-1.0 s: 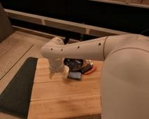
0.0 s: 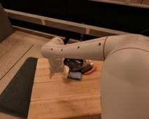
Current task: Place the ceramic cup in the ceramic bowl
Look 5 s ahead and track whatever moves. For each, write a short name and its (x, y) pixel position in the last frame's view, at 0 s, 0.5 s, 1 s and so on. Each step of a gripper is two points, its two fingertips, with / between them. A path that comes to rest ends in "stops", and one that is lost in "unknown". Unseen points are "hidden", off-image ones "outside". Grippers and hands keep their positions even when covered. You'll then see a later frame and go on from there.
robot's right gripper: (52, 78)/(66, 77) (52, 78)/(66, 77) (52, 78)/(66, 77) (54, 77)/(68, 75) (69, 66)/(82, 63) (68, 66)/(82, 64) (70, 66)/(83, 64) (67, 68)/(80, 66) (66, 71)/(78, 69) (70, 71)/(75, 70) (70, 68)/(71, 68)

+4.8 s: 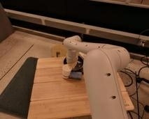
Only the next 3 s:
small white ceramic cup: (67, 71) (62, 66) (58, 61) (68, 57) (81, 54) (77, 58) (72, 59)
robot's right gripper: (71, 69)/(72, 68) (64, 66)/(65, 66) (59, 60)/(60, 60) (79, 51)/(80, 50) (84, 52)/(85, 52) (80, 56)/(81, 56) (74, 58)/(78, 57)

